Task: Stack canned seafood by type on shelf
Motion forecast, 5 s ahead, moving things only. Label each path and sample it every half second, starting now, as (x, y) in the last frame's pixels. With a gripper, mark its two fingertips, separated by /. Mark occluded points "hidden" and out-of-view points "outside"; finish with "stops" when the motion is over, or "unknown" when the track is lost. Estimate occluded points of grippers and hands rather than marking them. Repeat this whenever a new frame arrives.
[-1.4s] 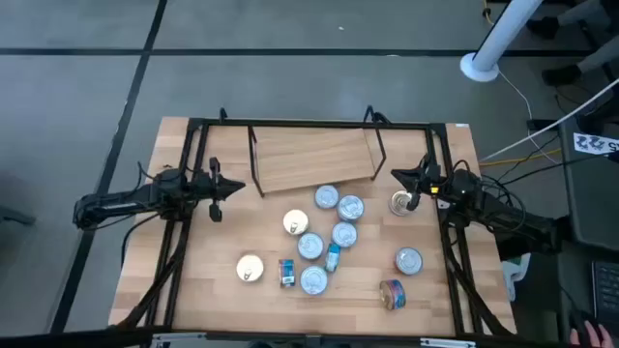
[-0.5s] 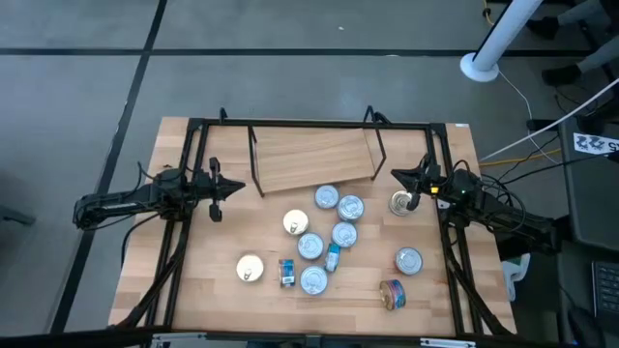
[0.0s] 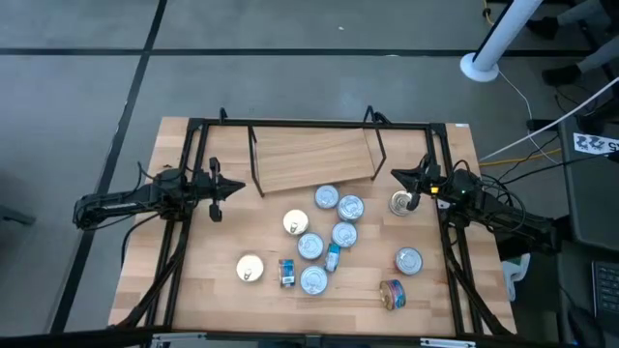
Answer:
robot's left gripper: (246, 186)/(246, 186) (246, 186)/(246, 186) (246, 186)/(246, 186) (246, 184)/(246, 185) (246, 180)/(245, 189) (246, 179)/(245, 189) (246, 178)/(245, 188) (246, 174)/(243, 187) (258, 176)/(257, 193) (284, 191)/(282, 211) (293, 214)/(288, 232)

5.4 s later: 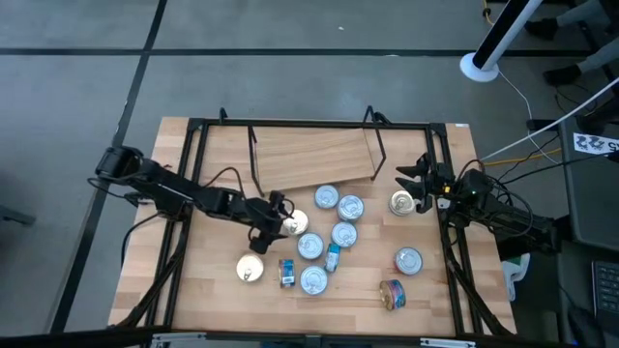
gold-lidded seafood can: (296, 223) (296, 223) (296, 223) (295, 221) (295, 219) (293, 218) (292, 216) (295, 215) (298, 213) stops
robot's left gripper: (294, 221)/(287, 238) (288, 226)/(284, 236) (288, 226)/(286, 232) (288, 228)/(287, 230) (288, 228)/(287, 229) (288, 228)/(287, 229) (289, 229)/(289, 229) (295, 225)/(295, 225) (299, 219)/(299, 219) (302, 214)/(302, 214) (302, 211)/(302, 211)
robot's right gripper: (396, 178)/(397, 168) (398, 177)/(398, 167) (378, 179)/(378, 168) (352, 181)/(350, 170) (327, 198)/(322, 178) (321, 216)/(312, 199) stops

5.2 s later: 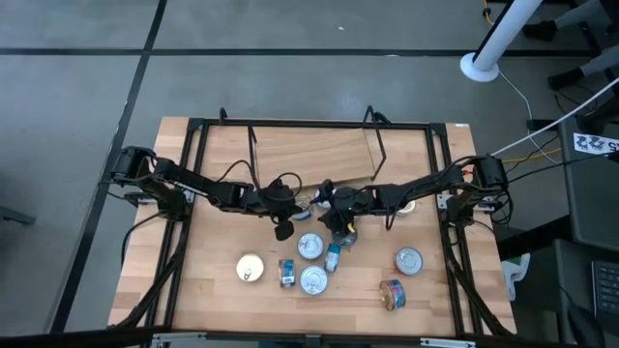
gold-lidded seafood can: (300, 209) (301, 209) (301, 209) (300, 209) (297, 207) (289, 200) (284, 185) (280, 179) stops
robot's left gripper: (303, 211)/(303, 211) (303, 211)/(303, 211) (303, 211)/(303, 211) (303, 212)/(303, 212) (304, 206)/(305, 215) (289, 193)/(289, 204) (282, 190)/(282, 202) stops
robot's right gripper: (318, 218)/(310, 202) (314, 222)/(307, 206) (309, 217)/(303, 201) (310, 215)/(306, 206) (310, 215)/(306, 206) (297, 212)/(293, 202) (293, 193)/(289, 183) (289, 185)/(285, 177) (288, 184)/(284, 176) (288, 187)/(282, 175) (288, 182)/(284, 167)

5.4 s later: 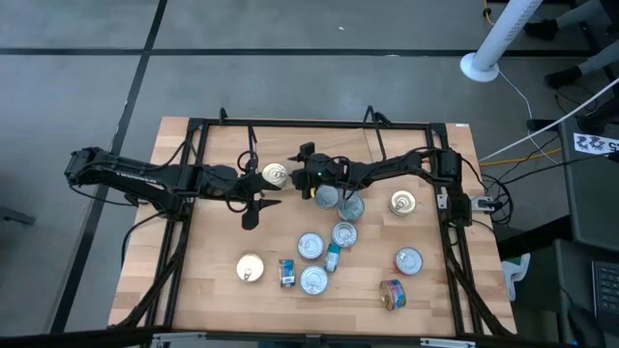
robot's left gripper: (281, 191)/(281, 202) (280, 208)/(279, 220) (273, 248)/(271, 260) (271, 260)/(274, 265) (274, 254)/(279, 257) (283, 265)/(292, 265) (282, 273)/(297, 275) (278, 284)/(296, 283) (278, 270)/(296, 269) stops
robot's right gripper: (290, 174)/(289, 159) (295, 165)/(297, 150) (296, 176)/(298, 161) (295, 185)/(295, 170) stops

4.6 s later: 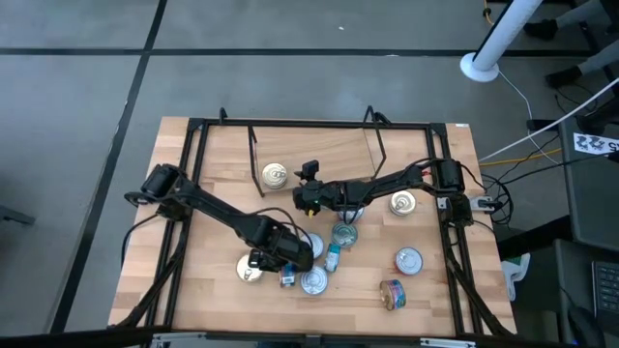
blue-labelled seafood can: (286, 273) (285, 274) (281, 276) (273, 250) hidden hidden hidden hidden hidden (275, 167) (274, 166)
robot's left gripper: (278, 272)/(296, 273) (279, 271)/(295, 274) (280, 269)/(291, 272) (276, 245)/(286, 250) (276, 213)/(285, 221) (279, 185)/(287, 195) (279, 162)/(284, 174) (282, 165)/(284, 177) (278, 164)/(280, 175) stops
robot's right gripper: (297, 187)/(296, 172) (297, 187)/(296, 172) (300, 183)/(299, 169) (301, 180)/(301, 166) (311, 175)/(311, 161) (327, 173)/(330, 156) (335, 179)/(338, 162) (333, 187)/(335, 169) stops

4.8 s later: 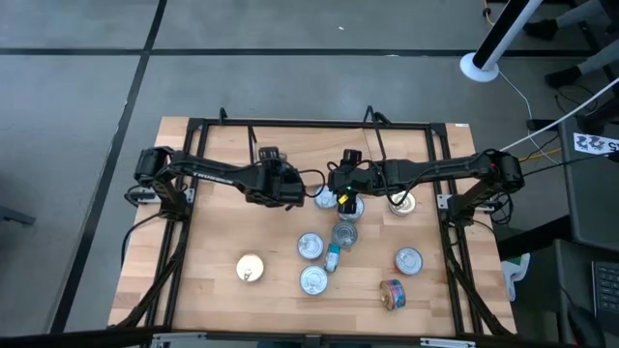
robot's left gripper: (277, 162)/(278, 173) (276, 163)/(277, 175) (276, 166)/(277, 180) (277, 168)/(278, 184) (280, 178)/(280, 195) (292, 189)/(292, 207) (293, 227)/(294, 246) (285, 226)/(284, 246) (285, 225)/(283, 244) (288, 227)/(288, 247) (288, 227)/(288, 247)
robot's right gripper: (333, 188)/(335, 171) (333, 188)/(335, 171) (333, 188)/(335, 171) (333, 188)/(335, 171) (333, 188)/(335, 171) (343, 191)/(344, 173) (343, 210)/(340, 192) (347, 239)/(335, 224) (347, 256)/(331, 244) (342, 266)/(327, 255) (340, 265)/(324, 256)

